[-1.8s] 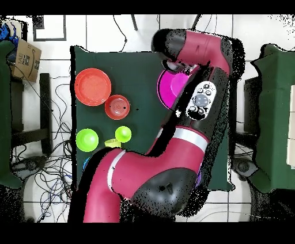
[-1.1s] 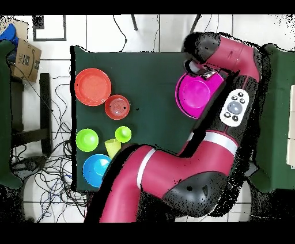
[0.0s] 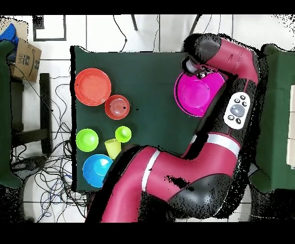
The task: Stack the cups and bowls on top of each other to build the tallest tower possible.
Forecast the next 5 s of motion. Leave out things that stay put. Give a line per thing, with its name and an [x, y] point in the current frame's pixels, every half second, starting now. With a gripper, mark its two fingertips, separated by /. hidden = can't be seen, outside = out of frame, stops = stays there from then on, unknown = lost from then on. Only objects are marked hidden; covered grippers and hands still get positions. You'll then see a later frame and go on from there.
large magenta bowl: [200, 92] [202, 90] [202, 87] [203, 84] [204, 83] [202, 89] [200, 98] [201, 100] [199, 102] [199, 99] [198, 99]
gripper: [195, 68]/[201, 75] [192, 64]/[198, 71] [193, 64]/[196, 68] [196, 63]/[196, 63] [195, 62]/[195, 62] [190, 70]/[190, 70] [185, 86]/[185, 86] [185, 84]/[185, 84] [184, 86]/[184, 86] [184, 84]/[184, 84] [185, 83]/[185, 83]

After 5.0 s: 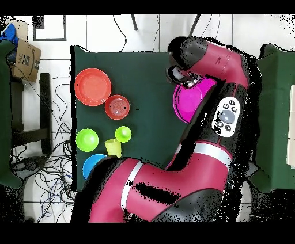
large magenta bowl: [198, 99] [198, 99] [197, 93] [199, 90] [200, 89] [198, 96] [194, 105] [191, 107] [189, 107] [190, 105] [193, 97]
gripper: [185, 83]/[185, 83] [185, 82]/[185, 82] [188, 74]/[188, 74] [189, 73]/[189, 73] [191, 71]/[191, 71] [192, 75]/[192, 75] [189, 86]/[189, 86] [188, 84]/[188, 84] [185, 83]/[185, 83] [182, 87]/[182, 87] [185, 78]/[185, 78]

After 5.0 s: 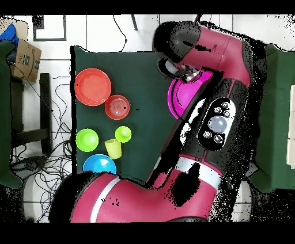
large magenta bowl: [194, 96] [197, 88] [193, 85] [189, 78] [185, 74] [189, 72] [185, 81] [189, 98] [198, 103] [195, 108] [183, 110]
gripper: [186, 76]/[186, 76] [189, 70]/[189, 70] [182, 67]/[182, 67] [175, 60]/[175, 60] [175, 56]/[175, 56] [180, 52]/[180, 52] [176, 63]/[176, 63] [185, 79]/[185, 79] [200, 80]/[200, 80] [197, 87]/[197, 87] [188, 92]/[191, 97]

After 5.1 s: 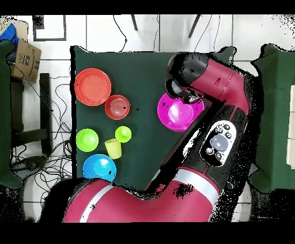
gripper: [188, 92]/[192, 100] [191, 90]/[196, 99] [190, 93]/[195, 102] [184, 93]/[189, 102] [178, 93]/[183, 101] [168, 97]/[172, 106] [159, 102]/[163, 111] [153, 102]/[157, 112] [147, 100]/[151, 109] [141, 100]/[145, 109] [146, 98]/[150, 107]

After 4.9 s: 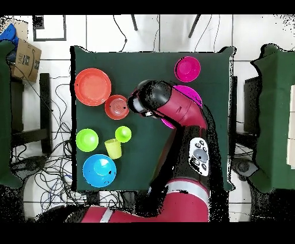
large magenta bowl: [180, 107] [180, 107] [180, 107] [180, 107] [180, 107] [180, 107] [181, 107] [187, 106] [191, 113] stops
gripper: [144, 100]/[148, 109] [148, 96]/[152, 104] [148, 94]/[153, 103] [167, 97]/[171, 106] [190, 109]/[194, 117] [181, 124]/[187, 131] [174, 128]/[181, 133] [169, 120]/[178, 121] [156, 106]/[165, 105] [149, 102]/[158, 100] [151, 103]/[160, 101]

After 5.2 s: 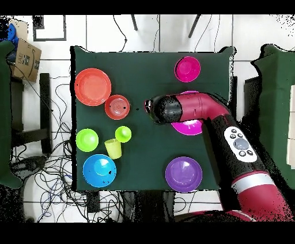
gripper: [152, 104]/[161, 102] [156, 113]/[165, 112] [153, 130]/[162, 129] [144, 141]/[153, 138] [143, 148]/[152, 145] [142, 149]/[151, 147] [137, 142]/[146, 142] [136, 137]/[146, 137] [136, 135]/[145, 135] [132, 139]/[141, 139] [131, 146]/[139, 146]

